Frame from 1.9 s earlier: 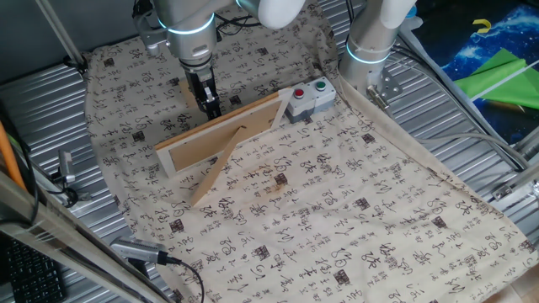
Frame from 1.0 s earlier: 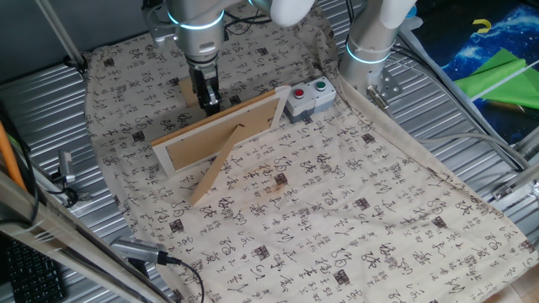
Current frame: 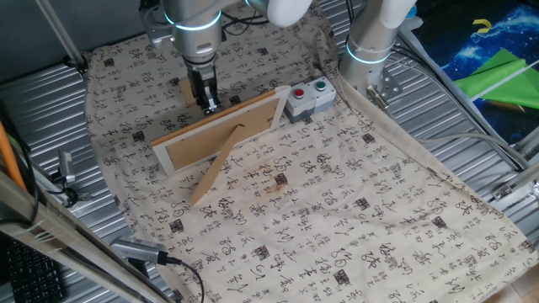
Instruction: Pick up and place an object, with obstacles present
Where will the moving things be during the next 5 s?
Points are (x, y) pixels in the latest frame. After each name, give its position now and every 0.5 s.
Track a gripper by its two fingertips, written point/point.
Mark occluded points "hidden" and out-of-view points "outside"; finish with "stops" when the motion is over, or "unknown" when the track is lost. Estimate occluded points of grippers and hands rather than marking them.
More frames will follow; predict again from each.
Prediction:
gripper: (207, 112)/(207, 112) (207, 112)/(207, 112) (204, 113)/(204, 113) (204, 112)/(204, 112) (201, 114)/(201, 114) (194, 95)/(194, 95) (203, 85)/(203, 85) (194, 88)/(194, 88) (194, 83)/(194, 83) (187, 83)/(187, 83) (187, 84)/(187, 84)

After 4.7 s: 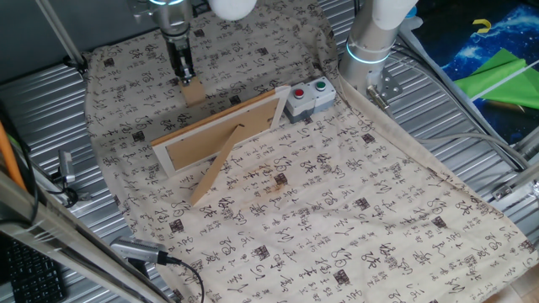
gripper: (185, 84)/(185, 84) (191, 84)/(191, 84) (193, 83)/(193, 83) (193, 84)/(193, 84) (194, 84)/(193, 82) (196, 89)/(190, 78) (198, 95)/(187, 77) stops

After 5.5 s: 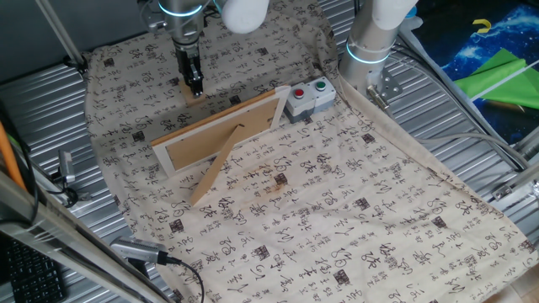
wooden block: (192, 90) (184, 82) (177, 73) (174, 67) (171, 61) (186, 82) (207, 110) (227, 142) (230, 160) (228, 176) (226, 180)
gripper: (196, 96)/(188, 81) (189, 92)/(181, 78) (182, 77)/(174, 63) (178, 67)/(168, 53) (176, 61)/(164, 46) (189, 78)/(177, 61) (212, 110)/(200, 90) (236, 145)/(223, 124) (237, 167)/(225, 145) (234, 181)/(223, 161) (232, 185)/(221, 165)

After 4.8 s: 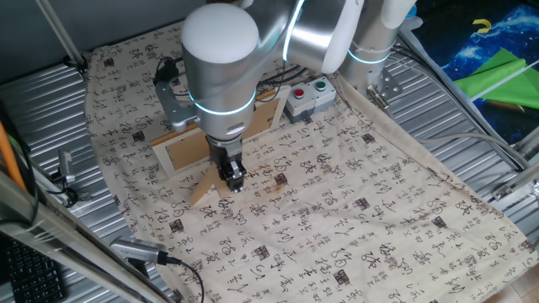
wooden block: (226, 180) (226, 180) (227, 179) (227, 180) (235, 188) (250, 192) (261, 196) (259, 203) stops
gripper: (232, 185)/(222, 165) (232, 185)/(221, 165) (233, 185)/(220, 166) (233, 185)/(219, 167) (238, 189)/(224, 170) (260, 195)/(246, 177) (266, 202)/(254, 185) (265, 210)/(253, 193) stops

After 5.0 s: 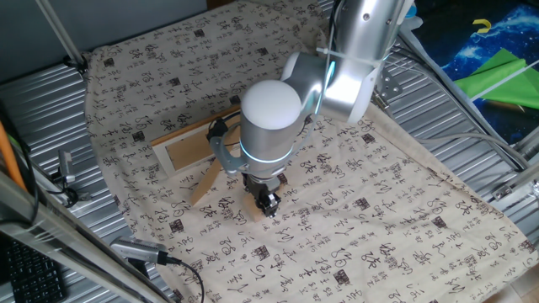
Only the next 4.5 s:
gripper: (264, 211)/(252, 194) (264, 210)/(252, 194) (264, 210)/(252, 193) (264, 210)/(252, 193) (265, 211)/(252, 193) (264, 211)/(251, 193) (263, 205)/(250, 187) (263, 197)/(249, 179) stops

